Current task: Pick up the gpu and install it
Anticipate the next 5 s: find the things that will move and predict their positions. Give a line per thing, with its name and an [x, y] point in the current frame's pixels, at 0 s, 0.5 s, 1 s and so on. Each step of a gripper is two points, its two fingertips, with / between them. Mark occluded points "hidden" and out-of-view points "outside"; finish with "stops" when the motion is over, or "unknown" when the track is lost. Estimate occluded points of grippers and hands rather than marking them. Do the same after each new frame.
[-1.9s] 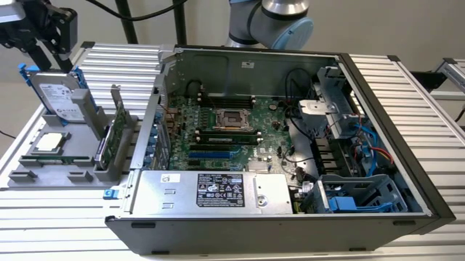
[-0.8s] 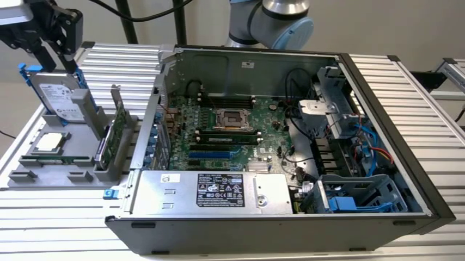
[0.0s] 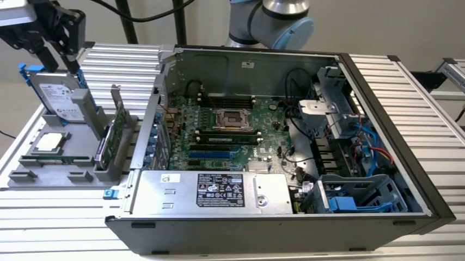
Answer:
gripper: [86, 66]/[33, 63] [87, 66]/[34, 63] [88, 66]/[35, 63] [88, 67]/[35, 64] [89, 68]/[36, 65] [90, 69]/[38, 66] [95, 71]/[43, 68] [99, 72]/[47, 70] [102, 75]/[49, 72] [104, 77]/[51, 75] [105, 79]/[52, 77]

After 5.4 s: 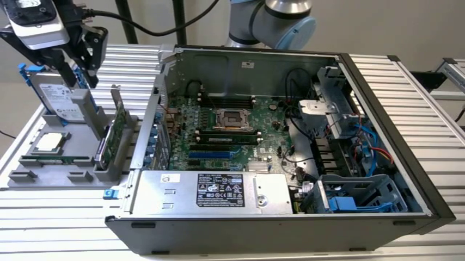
gripper: [106, 80]/[53, 78] [107, 82]/[54, 80] [108, 83]/[55, 82] [109, 85]/[56, 84] [110, 87]/[57, 86] [111, 88]/[57, 88] [112, 90]/[58, 90] [112, 92]/[59, 91] [113, 93]/[59, 93] [114, 95]/[60, 95] [115, 96]/[61, 97]

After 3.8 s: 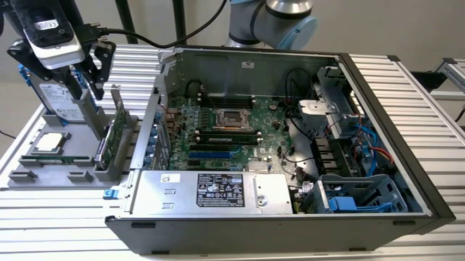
gripper: [113, 92]/[59, 92] [114, 94]/[60, 94] [114, 96]/[60, 96] [115, 97]/[61, 98] [116, 99]/[62, 100] [116, 101]/[63, 102] [117, 104]/[64, 105] [117, 107]/[65, 108] [118, 111]/[66, 111] [118, 113]/[67, 114] [118, 116]/[67, 117]

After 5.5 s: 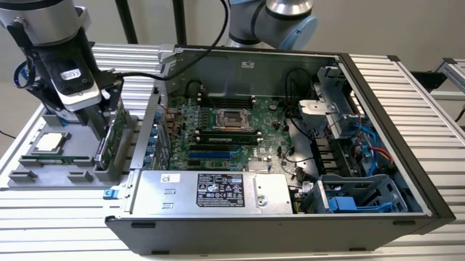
gripper: [118, 119]/[68, 119] [118, 121]/[68, 121] [118, 124]/[68, 124] [118, 126]/[68, 126] [118, 128]/[69, 128] [118, 130]/[69, 130] [118, 132]/[69, 131] [118, 134]/[69, 133] [118, 136]/[70, 135] [118, 138]/[70, 137] [118, 140]/[70, 139]

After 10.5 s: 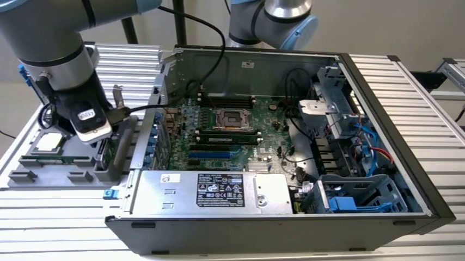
gripper: [124, 141]/[79, 142] [125, 142]/[79, 143] [125, 142]/[79, 143] [104, 146]/[104, 146] [104, 146]/[104, 146] [104, 146]/[104, 146] [104, 146]/[104, 146] [104, 146]/[104, 146] [104, 146]/[104, 146] [103, 143]/[103, 143] [102, 141]/[102, 141]

